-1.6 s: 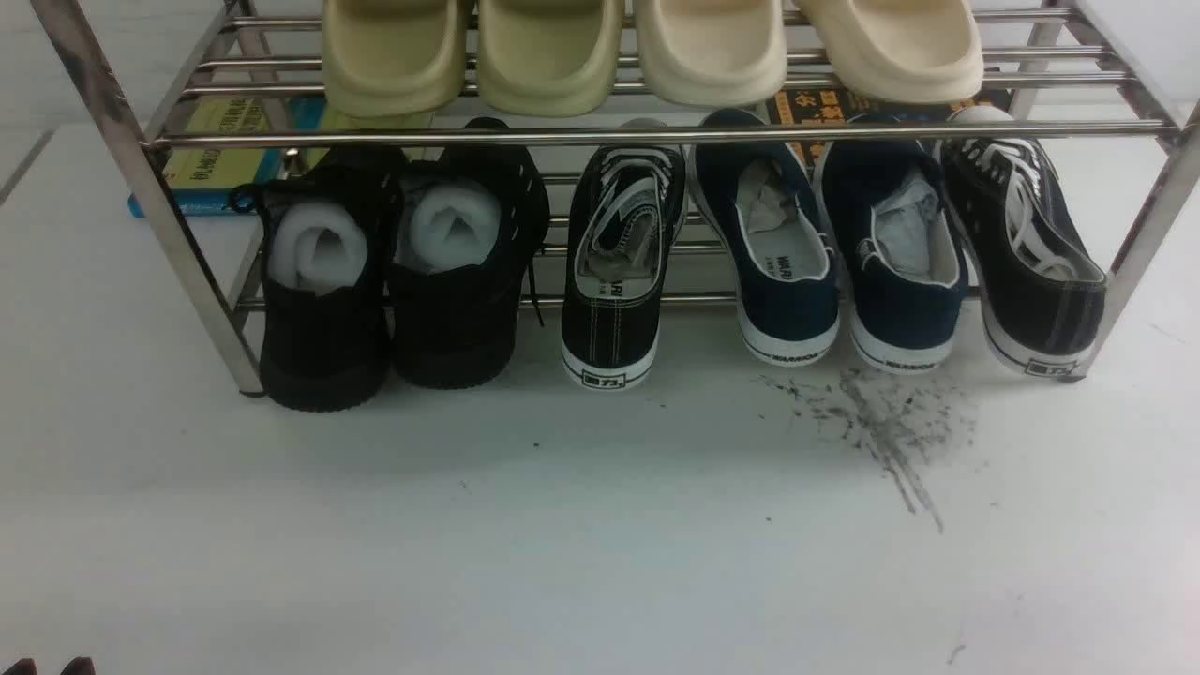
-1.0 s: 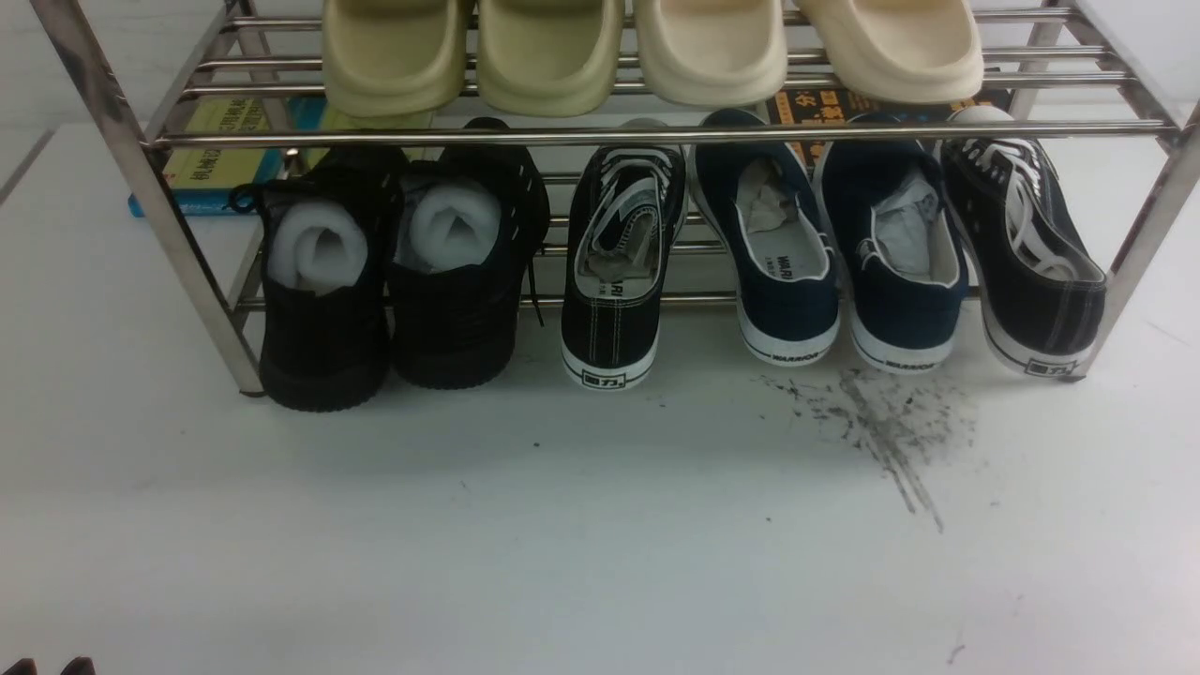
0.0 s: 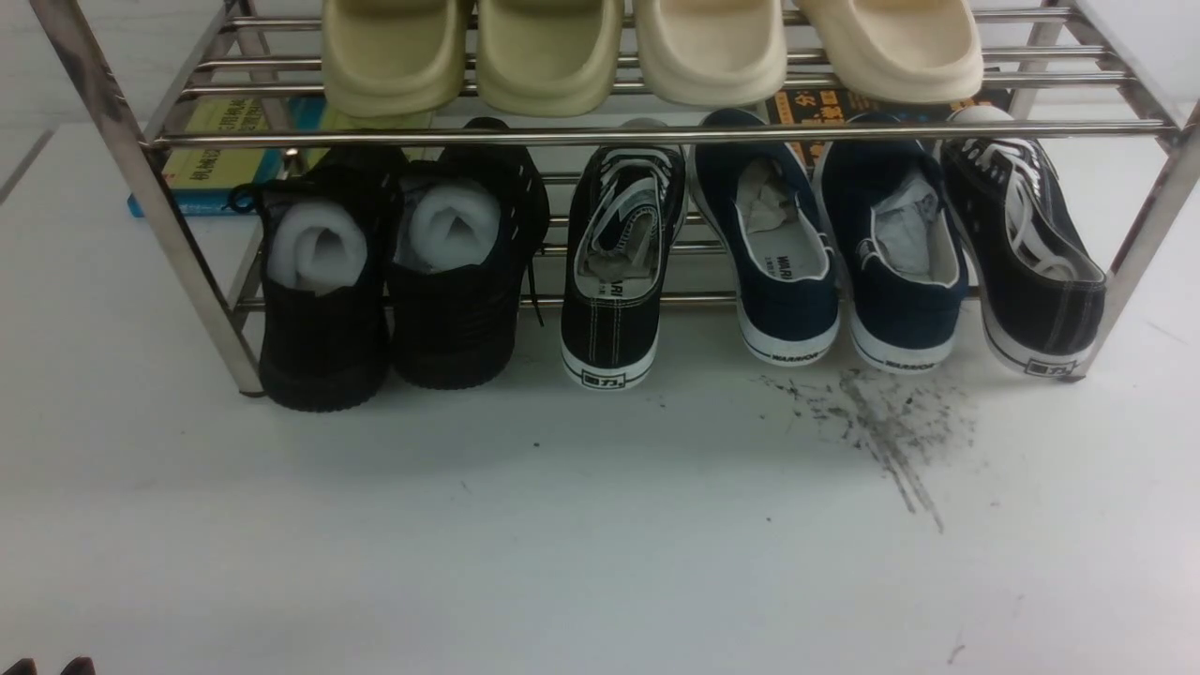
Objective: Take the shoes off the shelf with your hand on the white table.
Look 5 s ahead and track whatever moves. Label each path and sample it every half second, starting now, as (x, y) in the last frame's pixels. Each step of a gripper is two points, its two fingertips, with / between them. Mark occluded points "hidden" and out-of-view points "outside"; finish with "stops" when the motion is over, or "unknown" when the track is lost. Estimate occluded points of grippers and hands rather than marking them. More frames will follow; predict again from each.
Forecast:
navy slip-on shoe: (894, 244) (894, 244) (894, 244) (894, 244) (894, 244) (907, 246) (973, 255) (1011, 402) (917, 602) (773, 625) (690, 556)
right gripper: outside outside (1176, 525)/(1179, 491) (1055, 414)/(1068, 386) (904, 275)/(928, 255) (902, 264)/(924, 247) (966, 250)/(988, 235) (1015, 388)/(1039, 368) (937, 618)/(967, 605) (775, 643)/(809, 640) (706, 567)/(740, 558)

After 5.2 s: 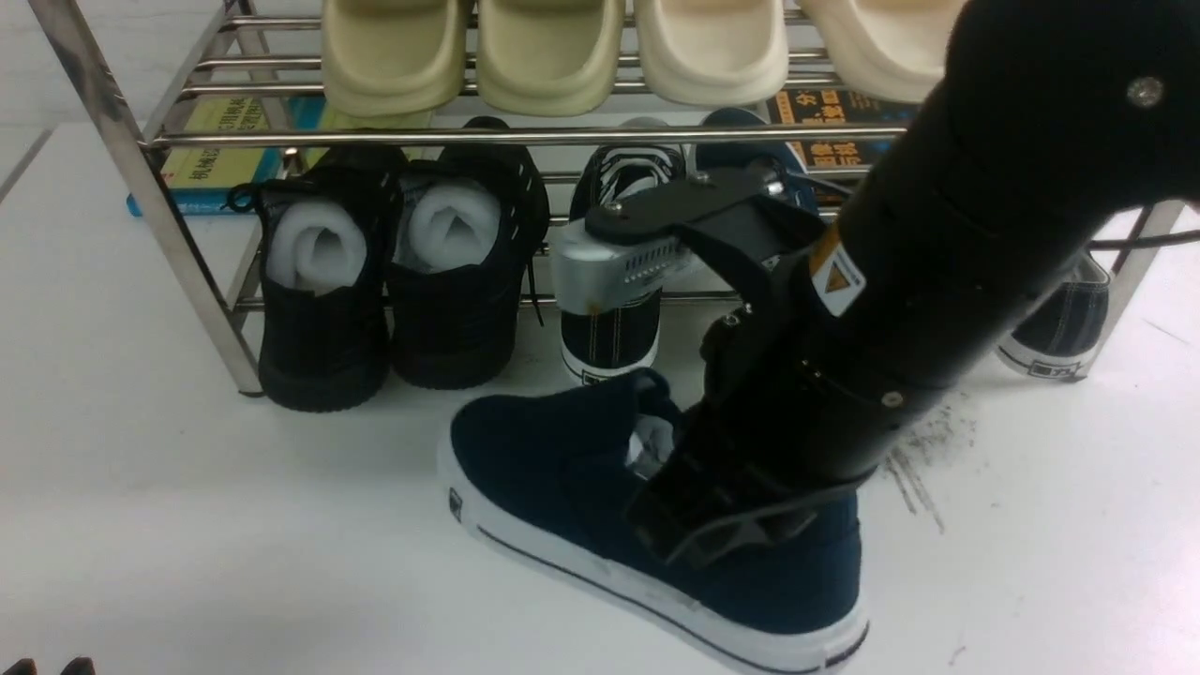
navy slip-on shoe: (656, 529) (638, 547) (619, 566) (600, 585) stops
navy slip-on shoe: (769, 238) (769, 238) (769, 238) (769, 238) (769, 238) (769, 238) (769, 238) (769, 238) (769, 238) (769, 238) (806, 246)
right gripper: (679, 536)/(713, 525) (634, 582)/(675, 574) (589, 627)/(638, 624) (544, 673)/(600, 673) (437, 607)/(497, 624) (630, 383)/(677, 386) (884, 393)/(969, 402) (854, 415)/(952, 436) (763, 284)/(820, 299) (751, 258)/(786, 257) (793, 276)/(823, 267)

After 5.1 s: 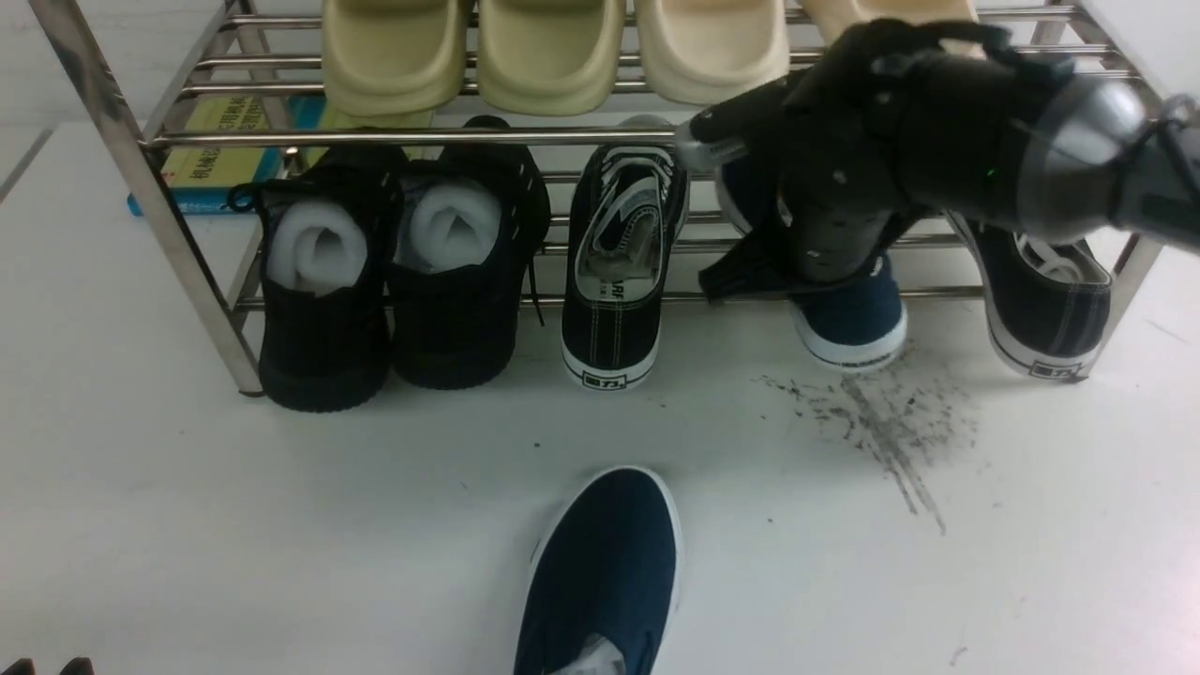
navy slip-on shoe: (816, 248) (893, 298) (825, 570) (787, 557) stops
right gripper: (802, 277)/(832, 268) (877, 315)/(907, 304) (797, 637)/(831, 628) (741, 660)/(797, 660) outside outside outside outside outside (1183, 637)/(1193, 589) outside

